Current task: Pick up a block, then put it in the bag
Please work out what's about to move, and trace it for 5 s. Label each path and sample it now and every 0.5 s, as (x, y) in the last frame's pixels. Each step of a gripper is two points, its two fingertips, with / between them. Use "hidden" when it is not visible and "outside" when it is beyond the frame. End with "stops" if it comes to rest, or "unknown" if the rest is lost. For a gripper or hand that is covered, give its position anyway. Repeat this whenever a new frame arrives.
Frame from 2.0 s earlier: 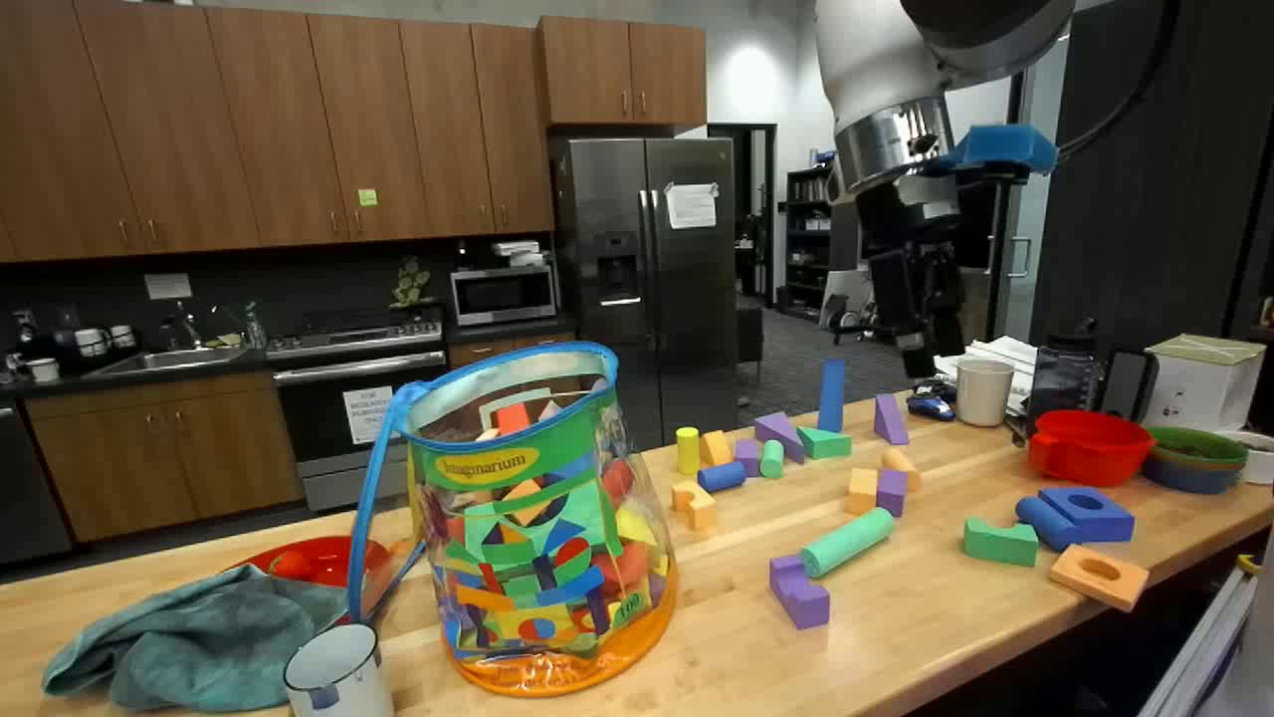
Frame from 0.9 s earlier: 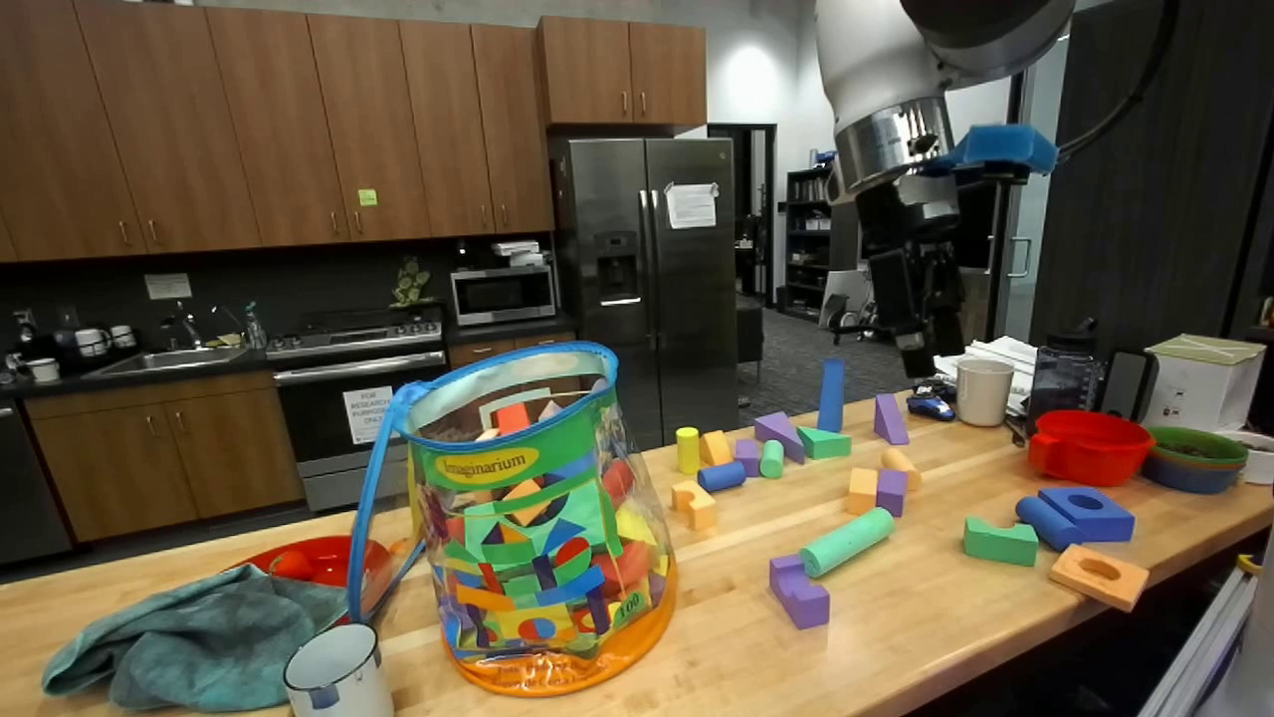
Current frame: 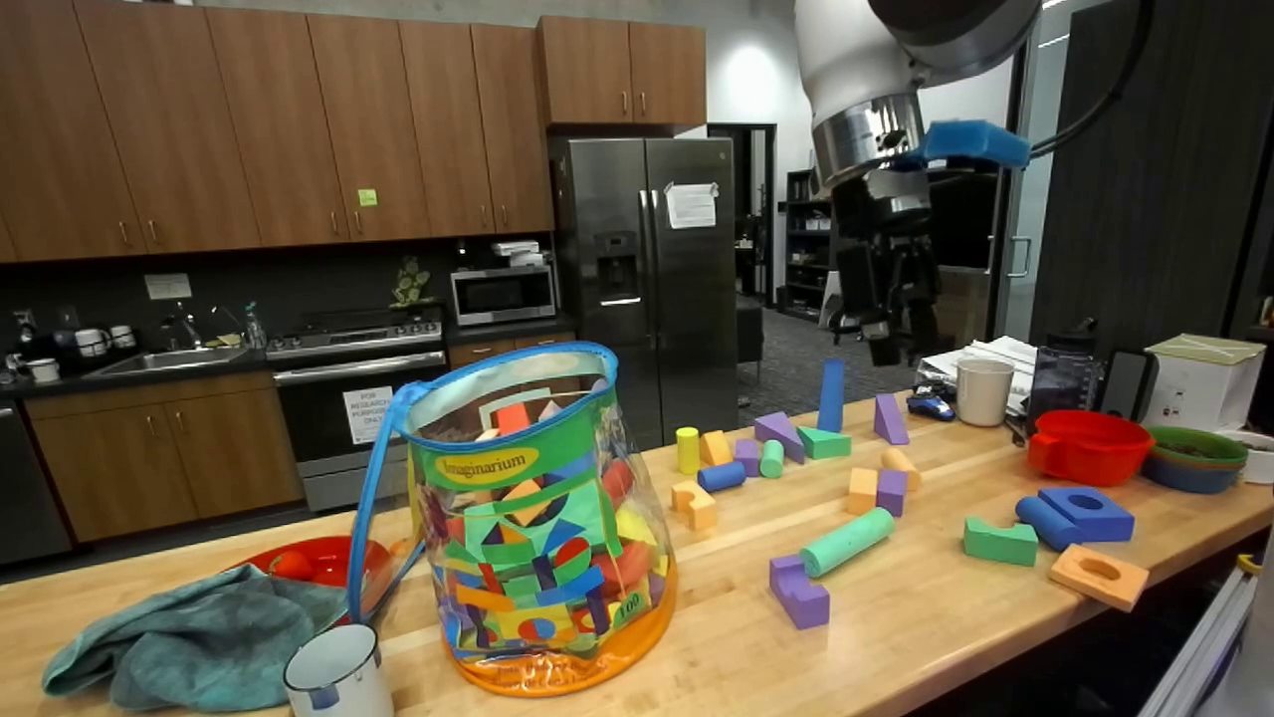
gripper: (924, 351)/(888, 369) (837, 346)/(788, 353) (788, 363)/(739, 368) (776, 379)/(730, 386) (783, 390)/(737, 399) (777, 403)/(731, 415) (723, 414)/(678, 430) (714, 414)/(668, 430) (714, 417)/(667, 432) (741, 436)/(697, 456) (747, 454)/(705, 480)

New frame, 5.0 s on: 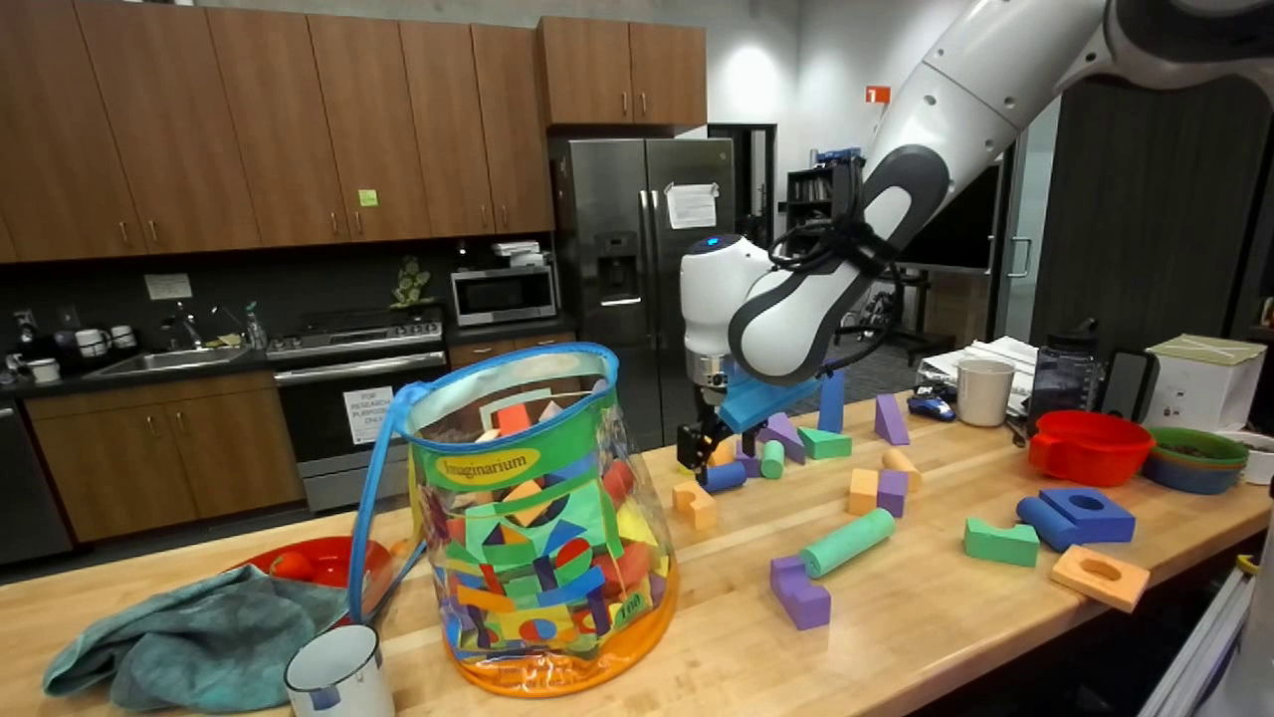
orange arch block: (693, 504) (693, 504) (693, 504) (693, 504) (693, 504) (693, 504) (693, 504) (693, 504) (693, 504) (691, 504) (680, 481)
gripper: (747, 454)/(705, 480) (725, 465)/(681, 486) (722, 475)/(678, 498) (720, 477)/(677, 500) (713, 478)/(670, 502) (711, 479)/(667, 502) (708, 479)/(664, 502) (708, 481)/(664, 504) (704, 485)/(661, 507) (688, 492)/(668, 501) (690, 486)/(672, 496)

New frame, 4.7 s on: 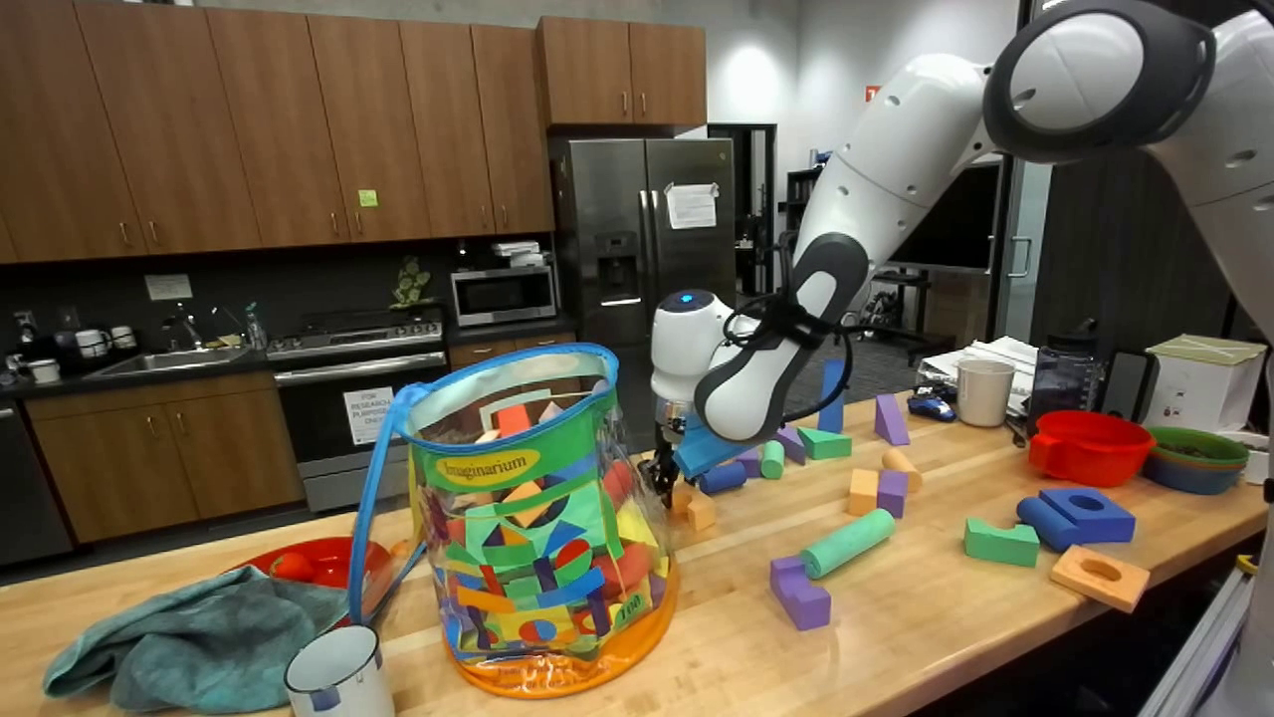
orange arch block: (691, 504) (675, 470) (659, 436) (630, 381) (605, 333) (597, 354) (600, 418) (603, 470) stops
gripper: (688, 491)/(669, 501) (692, 481)/(673, 491) (674, 440)/(655, 452) (624, 372)/(602, 381) (596, 321)/(573, 329) (565, 295)/(541, 302) (528, 372)/(494, 384) (560, 387)/(512, 410) (561, 389)/(513, 411) (532, 337)/(480, 353) (554, 260)/(501, 261)

